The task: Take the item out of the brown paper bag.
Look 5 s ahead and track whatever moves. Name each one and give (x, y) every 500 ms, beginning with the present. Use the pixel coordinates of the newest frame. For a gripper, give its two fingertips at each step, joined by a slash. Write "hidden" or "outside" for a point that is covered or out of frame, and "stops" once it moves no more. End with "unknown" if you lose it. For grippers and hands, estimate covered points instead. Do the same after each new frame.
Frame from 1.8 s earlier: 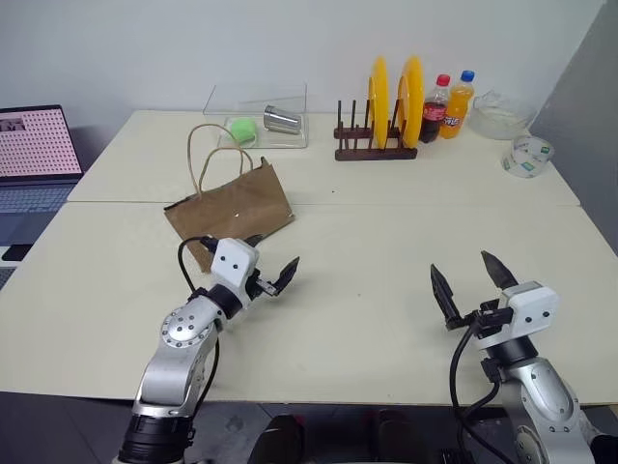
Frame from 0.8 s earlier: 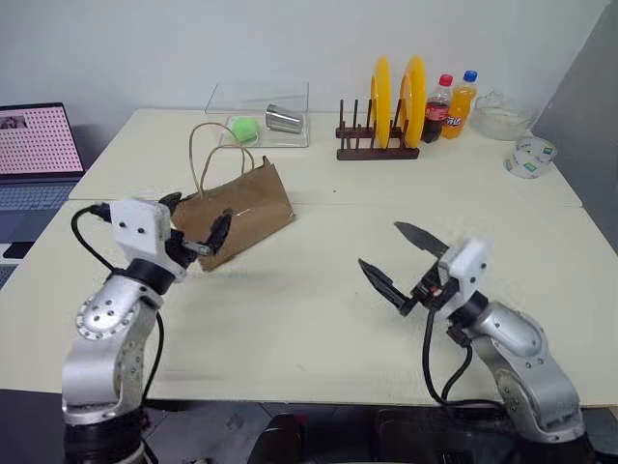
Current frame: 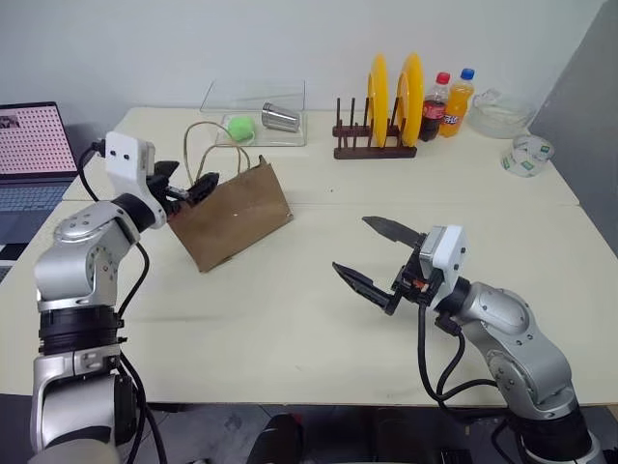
brown paper bag: (230, 209) (228, 208) (225, 207) (224, 207) (235, 198) (278, 196) (329, 203) (345, 210) (350, 216) stops
left gripper: (180, 162)/(219, 174) (183, 144)/(221, 156) (186, 126)/(224, 138) (196, 115)/(220, 125) (229, 109)/(232, 113) (290, 105)/(292, 109) (361, 124)/(363, 128) (381, 133)/(383, 137) (386, 138)/(388, 142) (379, 138)/(382, 160) (354, 151)/(356, 182)
right gripper: (332, 262)/(362, 218) (329, 259)/(358, 212) (325, 256)/(354, 206) (326, 255)/(355, 203) (340, 262)/(370, 212) (361, 279)/(395, 233) (372, 296)/(410, 258) (380, 291)/(422, 257) (385, 282)/(430, 250) (386, 277)/(430, 245) (381, 270)/(425, 237)

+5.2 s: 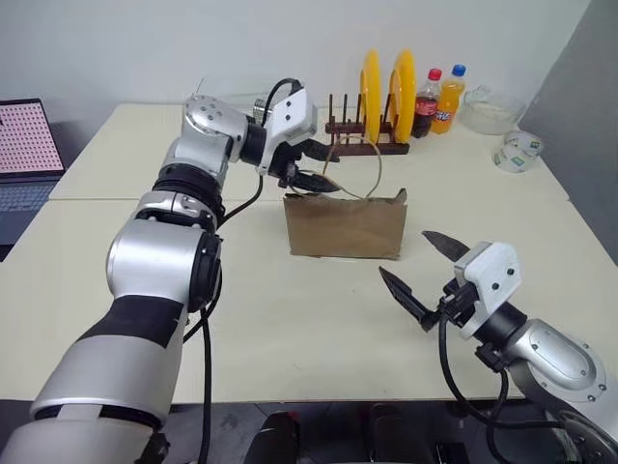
brown paper bag: (347, 219) (347, 224) (347, 223) (346, 221) (345, 219) (345, 221) (345, 221) (345, 221) (343, 222) (340, 224) (335, 277)
left gripper: (340, 160)/(341, 189) (338, 171)/(338, 201) (357, 157)/(357, 191) (362, 147)/(367, 182) (365, 138)/(374, 174) (349, 143)/(354, 199) (331, 151)/(342, 202) (308, 162)/(325, 206) (291, 188)/(306, 233) (297, 215)/(310, 263) (286, 246)/(280, 299)
right gripper: (379, 267)/(422, 232) (376, 255)/(415, 217) (375, 252)/(416, 215) (374, 254)/(414, 218) (372, 257)/(411, 220) (370, 259)/(408, 222) (374, 243)/(411, 205) (381, 222)/(416, 182) (387, 195)/(410, 167) (375, 196)/(377, 190) (357, 251)/(358, 246)

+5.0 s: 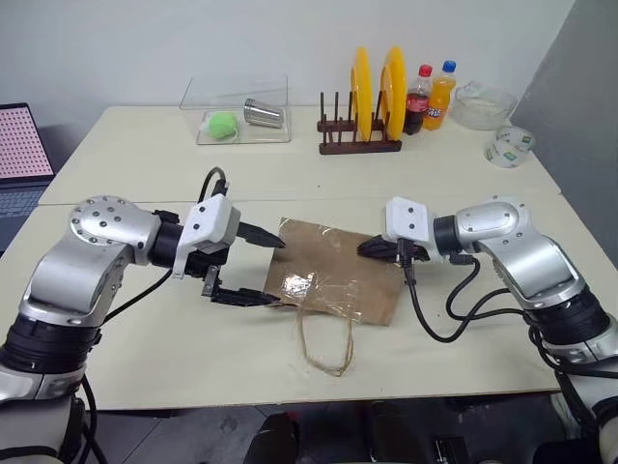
brown paper bag: (335, 277) (344, 291) (344, 291) (346, 287) (354, 270) (359, 258) (360, 256) (359, 256) (373, 248) (369, 243) (368, 242)
left gripper: (286, 246)/(280, 299) (302, 263)/(284, 318) (316, 310)/(288, 357) (351, 318)/(332, 345) (377, 282)/(374, 287) (387, 252)/(385, 257) (391, 247)/(389, 252) (389, 237)/(387, 242) (413, 168)/(412, 173) (407, 124)/(407, 129) (403, 143)/(402, 148)
right gripper: (357, 251)/(358, 246) (373, 305)/(381, 266) (377, 366)/(390, 314) (375, 371)/(389, 319) (371, 375)/(385, 322) (367, 374)/(381, 319) (346, 363)/(354, 313) (345, 338)/(346, 334) (362, 342)/(362, 337) (368, 350)/(370, 340) (372, 334)/(384, 297)

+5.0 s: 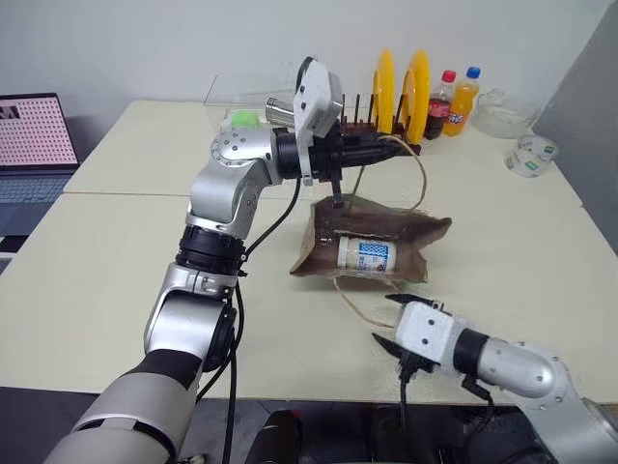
brown paper bag: (368, 242) (370, 250) (371, 252) (371, 261) (371, 259) (368, 254) (389, 238) (410, 222) (369, 212) (354, 210) (351, 209)
white bottle with blue label: (367, 255) (368, 259) (368, 260) (367, 262) (364, 263) (356, 260) (376, 195) (396, 130) (517, 137) (488, 229) (470, 250)
left gripper: (403, 143)/(402, 148) (410, 149)/(409, 154) (420, 152)/(418, 157) (418, 145)/(417, 150) (414, 144)/(413, 149) (406, 144)/(405, 148) (395, 140)/(394, 145) (384, 136)/(384, 141) (376, 136)/(376, 141) (373, 137)/(373, 142) (362, 136)/(362, 141)
right gripper: (372, 334)/(384, 297) (377, 318)/(393, 281) (369, 278)/(390, 240) (372, 280)/(377, 242) (367, 278)/(371, 246) (359, 274)/(362, 246) (366, 227)/(386, 188) (374, 181)/(410, 130) (493, 169)/(527, 134) (483, 247)/(497, 218) (474, 276)/(487, 235)

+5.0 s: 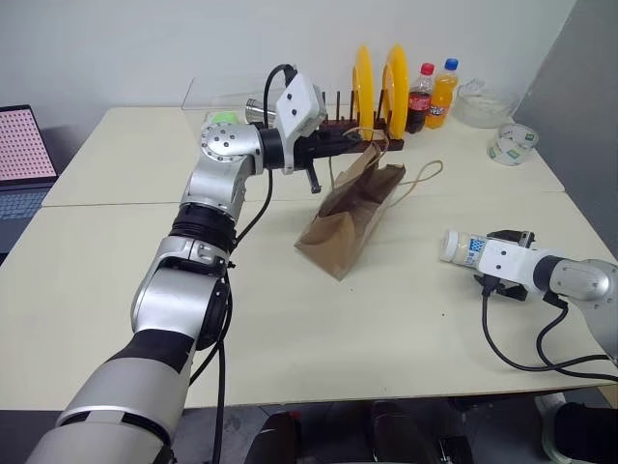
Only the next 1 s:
brown paper bag: (351, 209) (345, 207) (337, 206)
left gripper: (362, 136)/(362, 141) (342, 134)/(347, 150) (268, 147)/(296, 178)
right gripper: (474, 276)/(487, 235) (407, 231)/(446, 184) (378, 237)/(420, 202)

